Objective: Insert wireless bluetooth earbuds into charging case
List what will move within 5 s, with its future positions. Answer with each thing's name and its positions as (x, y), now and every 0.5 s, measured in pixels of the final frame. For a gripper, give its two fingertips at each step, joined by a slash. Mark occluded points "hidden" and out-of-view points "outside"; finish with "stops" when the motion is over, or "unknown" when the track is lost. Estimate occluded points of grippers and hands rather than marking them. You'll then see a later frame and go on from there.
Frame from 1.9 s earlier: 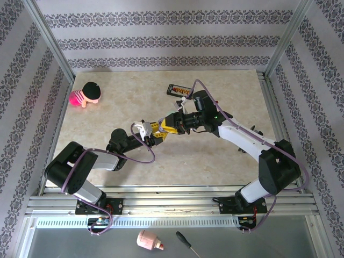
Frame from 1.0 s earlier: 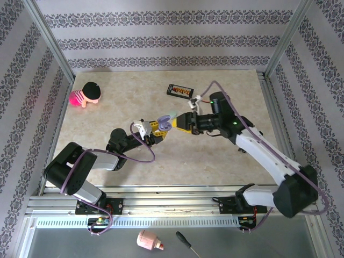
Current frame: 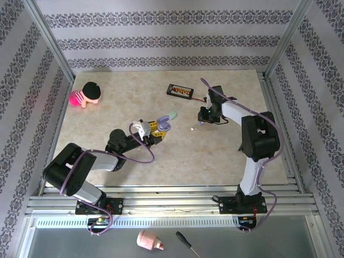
purple earbud: (200, 123) (197, 126) hidden hidden hidden hidden hidden (207, 134) (205, 135) (205, 135) (202, 134)
robot's right gripper: (200, 119)/(203, 119) (198, 120)/(201, 120) (196, 126)/(198, 126) (192, 126)/(196, 126) (192, 126)/(195, 127) (192, 127)/(195, 127) (193, 127)/(196, 127) (206, 131)/(209, 131) (200, 133)/(206, 131) stops

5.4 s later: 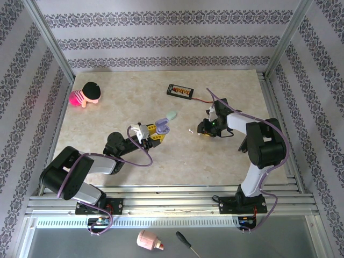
purple charging case: (162, 126) (161, 127) (160, 127) (160, 127) (160, 127) (160, 127) (160, 127) (159, 128) (159, 128) (158, 128) (155, 129)

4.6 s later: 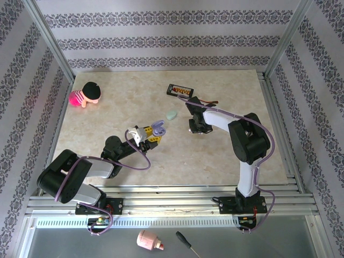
purple charging case: (158, 128) (155, 129) (152, 130) (150, 131) (150, 131) (150, 131) (152, 131) (154, 131) (157, 130) stops
purple earbud: (201, 133) hidden hidden hidden hidden hidden hidden hidden hidden (161, 128) (160, 128)
robot's left gripper: (158, 129)/(161, 135) (156, 128)/(159, 133) (150, 131)/(154, 137) (150, 132)/(153, 137) (150, 132)/(153, 138) (150, 132)/(153, 138) (150, 133)/(154, 138) (154, 133)/(157, 138) (156, 132)/(159, 138) (157, 129)/(160, 134) (158, 129)/(160, 134)
robot's right gripper: (197, 130)/(200, 130) (195, 132)/(200, 130) (196, 131)/(200, 129) (196, 131)/(199, 129) (197, 132)/(201, 130) (198, 132)/(201, 130) (198, 132)/(200, 131) (183, 127)/(186, 126) (164, 124)/(166, 123) (162, 126)/(164, 125) (162, 127)/(164, 126)

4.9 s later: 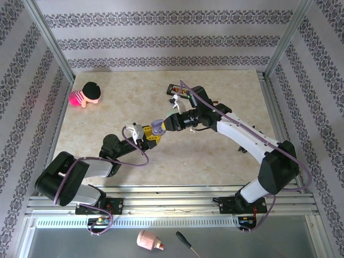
purple charging case: (158, 127) (158, 127) (158, 127) (158, 127) (158, 126) (157, 123) (166, 120) (179, 118) (189, 116) (191, 115) (193, 115)
robot's left gripper: (158, 129)/(160, 134) (158, 129)/(160, 134) (158, 128)/(160, 134) (158, 128)/(160, 134) (157, 124)/(159, 130) (157, 120)/(160, 125) (151, 117)/(162, 132) (151, 121)/(163, 137) (148, 119)/(162, 132) (148, 120)/(163, 127) (150, 126)/(167, 130)
robot's right gripper: (162, 127)/(164, 126) (161, 128)/(165, 127) (160, 117)/(168, 116) (161, 120)/(168, 119) (159, 122)/(163, 126) (157, 120)/(158, 123) (163, 118)/(164, 120) (186, 108)/(188, 109) (189, 110)/(193, 112) (194, 111)/(206, 114) (199, 115)/(213, 117)

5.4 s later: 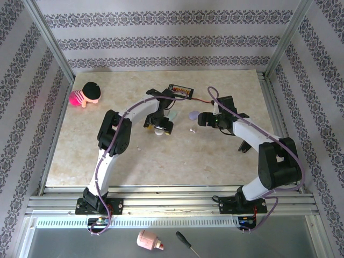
white charging case: (159, 131) (159, 131) (160, 129) (168, 124) hidden hidden hidden hidden (175, 117) (172, 123) (172, 124)
robot's left gripper: (152, 128)/(167, 133) (155, 129)/(164, 132) (157, 131)/(164, 132) (168, 122)/(175, 118) (175, 121)/(180, 117) (174, 121)/(180, 117) (157, 111)/(171, 103) (151, 111)/(164, 123) (169, 120)/(170, 133) (172, 127)/(171, 134) (173, 128)/(172, 134)
robot's right gripper: (200, 120)/(214, 121) (199, 122)/(213, 123) (194, 128)/(207, 126) (178, 131)/(189, 126) (171, 123)/(178, 120) (172, 121)/(174, 120) (175, 120)/(176, 118) (180, 119)/(181, 118) (173, 124)/(173, 122) (173, 127)/(172, 125) (173, 129)/(173, 127)

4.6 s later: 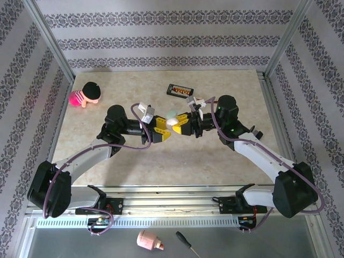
white charging case: (172, 124) (172, 125) (173, 128) (174, 130) (174, 132) (173, 134) (172, 136) (170, 138) stops
robot's left gripper: (172, 127)/(171, 134) (173, 129)/(172, 135) (174, 131)/(173, 137) (174, 130)/(173, 136) (173, 134)/(173, 136) (172, 136)/(172, 138) (171, 138)/(171, 140) (168, 140)/(168, 142) stops
robot's right gripper: (173, 128)/(173, 126) (173, 130)/(173, 128) (173, 133)/(172, 131) (174, 136)/(173, 134) (174, 138)/(174, 132) (175, 131)/(176, 123) (177, 120)/(185, 108) (188, 110)/(200, 107) (187, 125)/(194, 121) (190, 131)/(195, 126) (189, 131)/(193, 127)

